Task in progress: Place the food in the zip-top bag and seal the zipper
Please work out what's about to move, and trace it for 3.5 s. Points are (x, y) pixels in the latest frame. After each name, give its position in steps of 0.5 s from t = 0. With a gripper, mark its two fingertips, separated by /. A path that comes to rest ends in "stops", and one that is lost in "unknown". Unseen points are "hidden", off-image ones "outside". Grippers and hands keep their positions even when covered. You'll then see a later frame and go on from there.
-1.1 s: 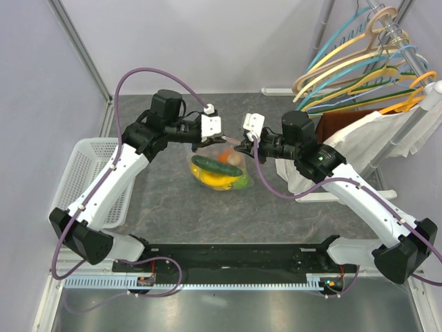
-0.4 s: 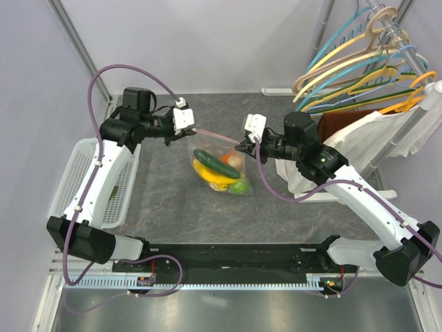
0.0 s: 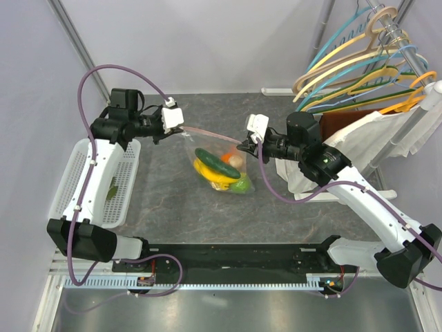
clear zip-top bag filled with toy food: (219, 162) (218, 161) (223, 165) (225, 164) (223, 148) (217, 130) (215, 173) (213, 176)
robot's left gripper: (181, 128)/(181, 129) (168, 129)/(168, 132) (187, 121)/(190, 146) (212, 140)/(212, 149) (212, 94)/(212, 94) (212, 138)/(212, 138) (215, 193)/(217, 200) (185, 130)/(200, 148)
robot's right gripper: (238, 146)/(238, 146) (240, 146)/(240, 146) (240, 148)/(240, 148) (241, 151)/(241, 151) (239, 160)/(248, 136) (242, 156)/(254, 132) (244, 162)/(257, 140) (253, 168)/(266, 146)

